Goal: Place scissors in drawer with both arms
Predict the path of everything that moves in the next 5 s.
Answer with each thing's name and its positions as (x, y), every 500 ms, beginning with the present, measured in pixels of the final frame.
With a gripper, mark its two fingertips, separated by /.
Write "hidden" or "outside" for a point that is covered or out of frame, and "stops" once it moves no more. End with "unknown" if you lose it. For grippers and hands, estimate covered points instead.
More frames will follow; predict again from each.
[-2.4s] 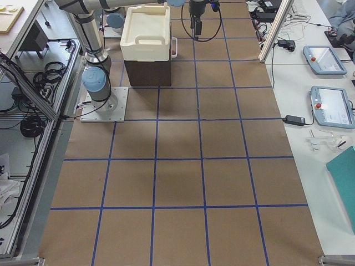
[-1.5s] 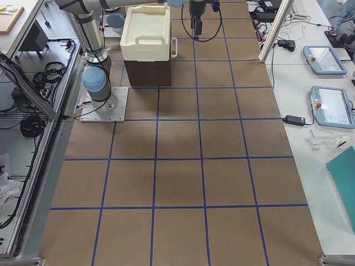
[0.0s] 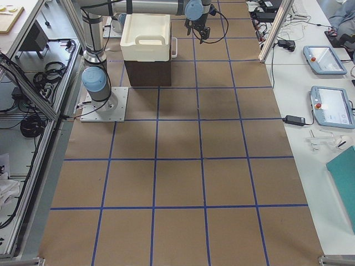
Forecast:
robot's left gripper: outside outside outside (204, 2)/(194, 3) (206, 6)/(196, 7) (206, 9)/(196, 9) (205, 9)/(197, 10) (203, 9)/(199, 10) (205, 7)/(201, 7) (205, 3)/(201, 3) outside
robot's right gripper: (189, 35)/(200, 43) (183, 38)/(196, 44) (182, 42)/(195, 45) (177, 45)/(191, 48) (176, 46)/(189, 49) (175, 47)/(188, 51) (174, 48)/(187, 52) (174, 49)/(187, 53) (175, 50)/(188, 54) (176, 50)/(189, 53) (179, 50)/(192, 53)

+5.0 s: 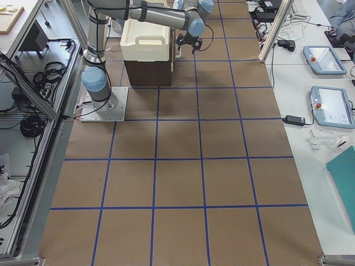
wooden drawer with white handle: (163, 50) (166, 50) (170, 50) (173, 50) (176, 50) (179, 50) (181, 51) (183, 51) stops
robot's right gripper: (179, 50)/(192, 53) (184, 49)/(197, 52) (186, 50)/(199, 52) (190, 50)/(202, 53) (192, 50)/(205, 52) (197, 50)/(210, 52) (200, 50)/(213, 52) (202, 51)/(215, 52) (204, 50)/(217, 52) (205, 51)/(218, 52) (201, 50)/(215, 53)

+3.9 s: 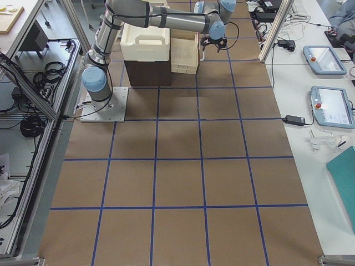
robot's left gripper: outside outside outside outside (203, 0)/(199, 0) (203, 0)/(199, 0) (203, 1)/(199, 0) (204, 2)/(200, 1) (204, 8)/(200, 8) (199, 17)/(195, 16) (193, 27)/(188, 26)
robot's right gripper: (204, 51)/(217, 52) (205, 51)/(218, 52) (202, 50)/(215, 52) (200, 53)/(213, 55) (201, 53)/(213, 56) (200, 47)/(213, 50) (204, 38)/(220, 41) (200, 26)/(215, 32) (201, 24)/(209, 33) (200, 26)/(205, 36) (201, 26)/(203, 36)

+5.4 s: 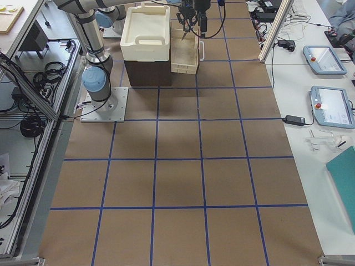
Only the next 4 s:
orange-handled scissors: (186, 29) (185, 35) (185, 42) (185, 45) stops
robot's left gripper: (189, 32)/(184, 31) (186, 37)/(181, 36) (187, 40)/(182, 39) (191, 38)/(179, 36) (197, 24)/(184, 25) (200, 3)/(192, 9) outside outside outside

